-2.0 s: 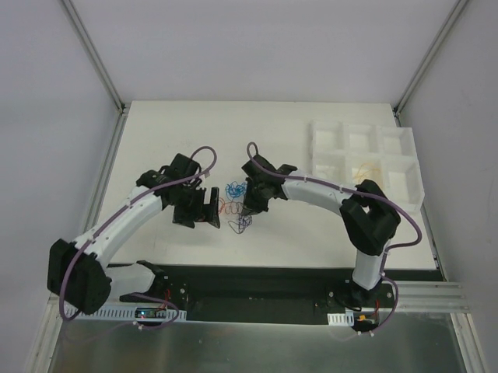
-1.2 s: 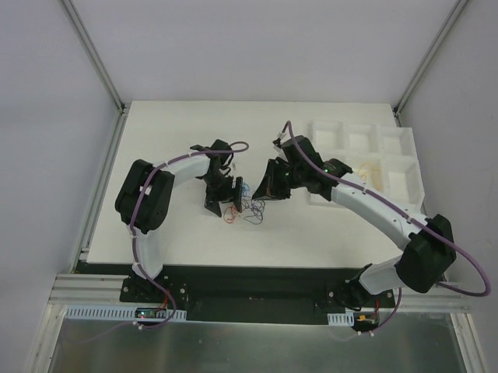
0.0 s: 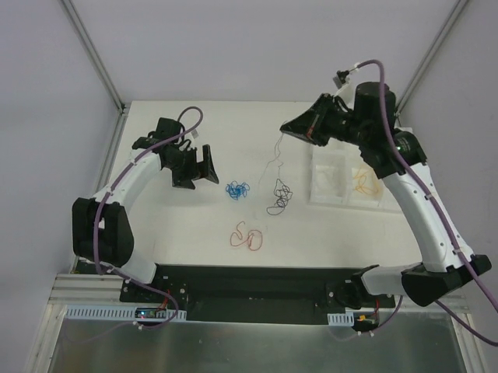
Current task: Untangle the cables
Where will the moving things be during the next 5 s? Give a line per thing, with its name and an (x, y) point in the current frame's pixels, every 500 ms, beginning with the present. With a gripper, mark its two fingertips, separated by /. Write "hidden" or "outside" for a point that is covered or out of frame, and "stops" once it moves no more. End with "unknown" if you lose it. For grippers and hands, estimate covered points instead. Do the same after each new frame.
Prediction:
white cable: (272, 167) (268, 176) (271, 178) (279, 176) (281, 160) (291, 133) (310, 105) (337, 92) (356, 101) (400, 131) (456, 167)
dark purple cable: (280, 197) (268, 205) (268, 204) (274, 204) (266, 210) (246, 210) (222, 204) (196, 191) (182, 181) (171, 177) (163, 177)
red cable: (247, 237) (258, 236) (262, 235) (262, 235) (258, 234) (244, 214) (226, 182) (209, 165) (199, 156) (184, 163) (162, 181)
robot's left gripper: (195, 187)/(218, 181) (228, 192)/(246, 192) (249, 200)/(264, 200) (264, 196)/(276, 199) (270, 206)/(271, 206) (227, 212)/(228, 212) (214, 208)/(215, 207) (183, 194)/(184, 193) (165, 190)/(166, 190) (148, 183)/(149, 183) (153, 185)/(154, 185)
robot's right gripper: (282, 128)/(282, 128) (276, 151)/(276, 151) (277, 146)/(277, 146) (280, 143)/(280, 143) (284, 137)/(284, 137) (365, 57)/(365, 57) (370, 39)/(370, 39) (422, 37)/(422, 37) (447, 57)/(447, 57) (480, 81)/(480, 81) (462, 96)/(462, 96)

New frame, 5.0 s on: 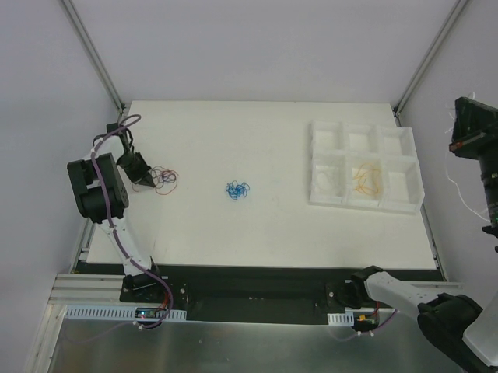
white cable: (456, 167) (391, 126) (368, 115) (349, 126) (335, 156) (339, 165) (349, 156) (339, 162) (329, 175) (327, 178) (326, 178)
dark purple cable: (163, 177) (181, 182) (188, 185) (191, 186) (191, 186) hidden hidden hidden (188, 187) stops
red cable: (162, 181) (181, 184) (193, 185) stops
robot's left gripper: (154, 185)/(155, 185) (182, 187)/(184, 186) (183, 193)/(192, 188) (183, 196)/(196, 189) (185, 198)/(199, 190) (188, 204)/(203, 196) (199, 206)/(216, 199) (197, 209)/(215, 201) (200, 207)/(218, 200) (202, 208)/(221, 202) (212, 205)/(231, 201)
robot's right gripper: (460, 96)/(460, 96) (386, 89)/(386, 89) (378, 68)/(378, 68) (371, 79)/(371, 79) (338, 148)/(338, 148) (351, 153)/(351, 153) (378, 126)/(378, 126) (345, 154)/(345, 154) (331, 164)/(331, 164) (320, 179)/(322, 180) (328, 156)/(345, 162)

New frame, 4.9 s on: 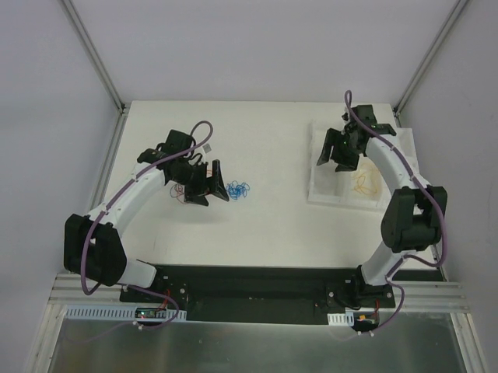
blue cable: (237, 190) (237, 190) (237, 190) (237, 190) (237, 190) (237, 190) (237, 190) (237, 190) (239, 190) (247, 189) (247, 199)
blue cable: (237, 190) (237, 190) (237, 190) (237, 190) (237, 190) (237, 190) (237, 190) (237, 190) (238, 190) (245, 189) (245, 199)
robot's left gripper: (209, 203)/(228, 198) (213, 208)/(233, 204) (213, 209)/(233, 205) (214, 209)/(233, 206) (215, 211)/(234, 208) (217, 212)/(236, 208) (219, 212)/(237, 208) (223, 199)/(242, 196) (228, 197)/(230, 196) (239, 196)/(240, 196) (238, 205)/(239, 205)
robot's right gripper: (319, 164)/(336, 170) (334, 161)/(347, 165) (333, 167)/(343, 170) (345, 159)/(358, 166) (345, 166)/(353, 173) (351, 170)/(351, 170) (330, 168)/(330, 168) (314, 169)/(332, 175) (301, 193)/(320, 200) (277, 198)/(294, 202) (253, 197)/(263, 199)

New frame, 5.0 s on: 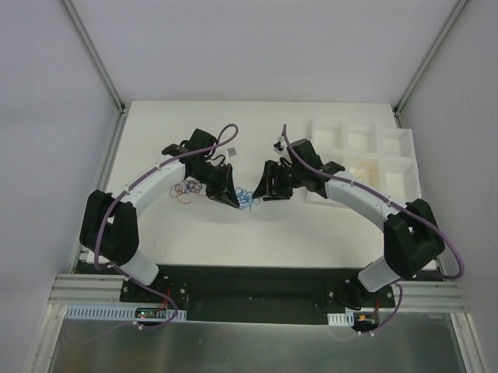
blue cable: (247, 199) (247, 197) (301, 202) (310, 212) (312, 212) (298, 221) (297, 223) (297, 224) (294, 223) (291, 216) (289, 214)
blue cable: (245, 199) (245, 196) (253, 197) (253, 203) (243, 201) (260, 224) (255, 214) (254, 214) (252, 214) (250, 216) (250, 220)
robot's left gripper: (238, 205)/(239, 205) (238, 202)/(239, 201) (205, 195)/(206, 195) (176, 194)/(177, 194) (153, 191)/(155, 191) (196, 209)/(214, 206) (259, 201)/(275, 203) (279, 212)/(291, 214) (285, 219)/(286, 219) (286, 212)/(287, 212) (282, 218)/(283, 218)
robot's right gripper: (253, 197)/(262, 199) (256, 201)/(256, 201) (316, 205)/(316, 205) (327, 217)/(340, 218) (326, 213)/(347, 217) (301, 220)/(314, 223) (299, 224)/(307, 226) (306, 229)/(314, 233) (301, 230)/(313, 235) (290, 219)/(301, 223) (287, 208)/(299, 212)

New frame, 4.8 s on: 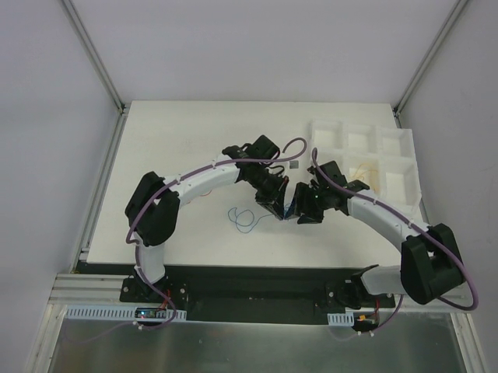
blue cable: (289, 212) (290, 217) (292, 221) (283, 211) (284, 198) (291, 194) (294, 202) (295, 217) (290, 213) (287, 211) (297, 222)
robot's left gripper: (284, 217)/(284, 217) (282, 218)/(283, 218) (282, 218)/(283, 218) (277, 219)/(278, 219) (229, 254)/(230, 254) (225, 238)/(228, 238) (212, 186)/(234, 182) (204, 179)/(224, 175) (216, 174)/(217, 174) (212, 178)/(225, 175) (269, 199)/(281, 202)
robot's right gripper: (286, 217)/(297, 221) (291, 207)/(299, 210) (278, 212)/(283, 214) (277, 204)/(277, 204) (302, 160)/(302, 160) (309, 152)/(309, 152) (293, 192)/(293, 192) (293, 208)/(293, 208) (285, 199)/(285, 199) (275, 189)/(275, 189) (303, 226)/(303, 226)

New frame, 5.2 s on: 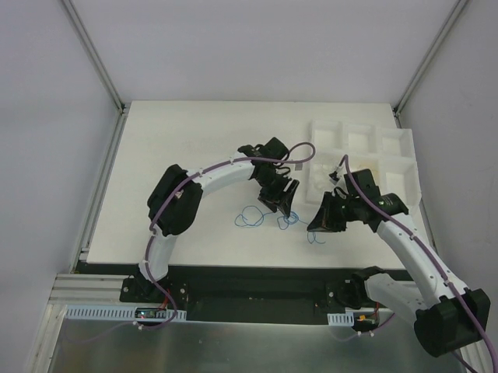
blue cable: (302, 227) (303, 227) (304, 225) (331, 232) (371, 246) (354, 231) (336, 212) (317, 193) (380, 158) (409, 166) (397, 186)
blue cable: (255, 216) (255, 216) (256, 217) (221, 215) (173, 214) (183, 215) (186, 216) stops
robot's left gripper: (277, 210)/(289, 215) (275, 206)/(284, 212) (282, 211)/(283, 212) (221, 179)/(222, 180) (156, 187)/(157, 186) (184, 190)/(189, 190) (205, 185)/(221, 185) (229, 191)/(246, 195) (218, 206)/(234, 213) (211, 203)/(228, 210) (187, 193)/(205, 193)
robot's right gripper: (309, 229)/(309, 229) (311, 231)/(311, 231) (312, 231)/(312, 231) (351, 220)/(351, 220) (369, 218)/(369, 218) (341, 187)/(341, 187) (323, 186)/(323, 186) (330, 163)/(330, 163) (408, 118)/(408, 118) (416, 138)/(416, 138) (401, 166)/(401, 166)

